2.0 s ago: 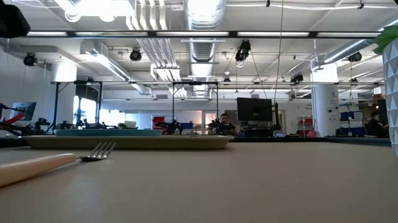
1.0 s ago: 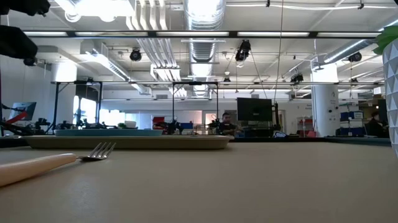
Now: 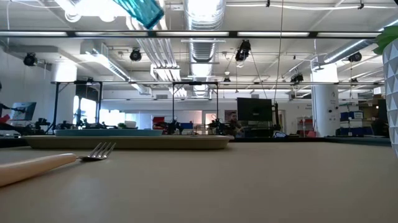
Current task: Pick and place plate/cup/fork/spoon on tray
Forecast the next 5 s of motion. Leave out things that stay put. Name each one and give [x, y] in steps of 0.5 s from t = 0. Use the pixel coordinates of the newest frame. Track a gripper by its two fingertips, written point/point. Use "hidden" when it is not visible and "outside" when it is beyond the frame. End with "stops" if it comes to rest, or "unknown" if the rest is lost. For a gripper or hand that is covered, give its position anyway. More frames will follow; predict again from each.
translucent blue cup: [134, 5] [140, 20] [126, 24] [112, 20] [103, 15] [107, 17] stops
blue plate: [108, 133] [108, 133] [108, 133] [108, 133] [108, 133] [108, 133] [108, 133] [109, 133] [109, 133] [111, 133] [133, 133]
robot's left gripper: outside [147, 28]/[147, 28] [121, 18]/[121, 18] [104, 12]/[104, 12] [102, 11]/[102, 11] [99, 9]/[99, 9] stops
robot's right gripper: outside outside outside [144, 58]/[144, 58] [103, 68]/[103, 68] [127, 93]/[127, 93] [137, 127]/[137, 127] [138, 132]/[138, 132] [132, 120]/[132, 120] [142, 135]/[142, 135] [156, 137]/[156, 137]

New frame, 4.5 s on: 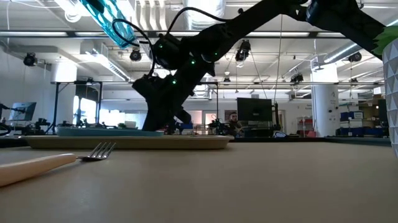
translucent blue cup: [109, 19] [108, 18] [106, 37] [102, 69] [104, 93] [105, 104] [104, 112] [104, 113] stops
blue plate: [111, 133] [133, 133] [142, 133] stops
robot's left gripper: [99, 8]/[99, 8] [97, 7]/[97, 7] [90, 18]/[90, 18] [100, 57]/[100, 57] [102, 80]/[102, 80] [102, 93]/[102, 93] [102, 102]/[102, 102] [101, 100]/[102, 100] [101, 98]/[102, 98] [103, 85]/[105, 85] [102, 70]/[104, 69]
robot's right gripper: [142, 135]/[142, 135] [156, 137]/[156, 137] [154, 89]/[154, 89] [155, 36]/[155, 36] [147, 6]/[147, 6] outside outside outside [145, 1]/[145, 1] [145, 1]/[146, 1] [148, 13]/[148, 13]

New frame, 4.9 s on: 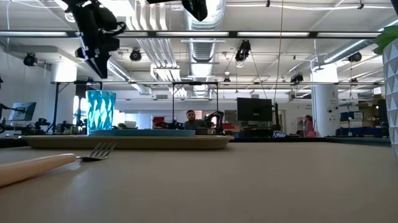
blue plate: [142, 133] [142, 133] [142, 133] [142, 133] [142, 133] [142, 133] [142, 133] [142, 133] [142, 133] [137, 133] [128, 133]
robot's left gripper: [104, 75]/[106, 75] [93, 14]/[95, 13] outside outside outside outside stops
robot's right gripper: [146, 2]/[146, 2] [142, 91]/[142, 91] [117, 121]/[117, 121] [119, 121]/[119, 121] [115, 129]/[115, 129] [112, 126]/[112, 126] [149, 126]/[149, 126] [185, 124]/[186, 124] [202, 131]/[202, 131] [185, 139]/[185, 139] [171, 134]/[171, 134]

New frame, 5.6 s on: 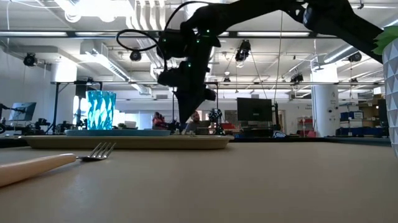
robot's right gripper: [181, 126]/[182, 126] [182, 136]/[182, 136] [186, 149]/[186, 149] [184, 143]/[184, 143] [168, 72]/[169, 72] [130, 20]/[130, 20] outside [72, 22]/[95, 48] [59, 110]/[86, 128] [41, 139]/[68, 154] [61, 151]/[85, 163]

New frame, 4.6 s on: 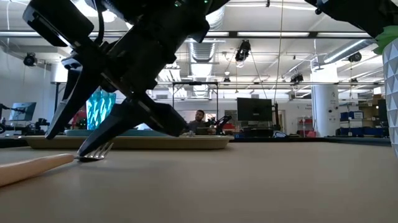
robot's left gripper: outside outside outside outside outside outside [77, 4]/[77, 4] [78, 25]/[78, 25] [34, 51]/[34, 51] outside [28, 151]/[28, 151]
robot's right gripper: [42, 139]/[68, 154] [63, 151]/[86, 162] [58, 133]/[72, 141] [135, 20]/[135, 20] outside outside outside outside outside outside outside

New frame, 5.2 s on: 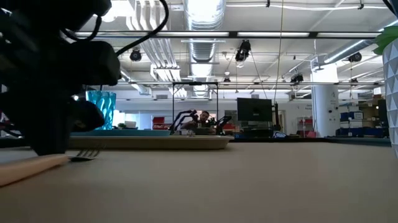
fork with peach handle: [44, 164] [55, 166] [62, 167] [81, 161] [151, 161] [202, 162] [210, 160] stops
robot's left gripper: [51, 155]/[51, 155] [126, 138]/[126, 138] [70, 122]/[70, 122] [47, 143]/[47, 143] [129, 151]/[129, 151] [182, 109]/[182, 109] [134, 16]/[134, 16] [95, 9]/[95, 9] [72, 20]/[72, 20] [69, 16]/[69, 16] [69, 16]/[69, 16]
robot's right gripper: outside outside outside outside outside outside outside [189, 18]/[192, 23] [141, 79]/[164, 95] [178, 127]/[201, 135] [177, 146]/[201, 149]

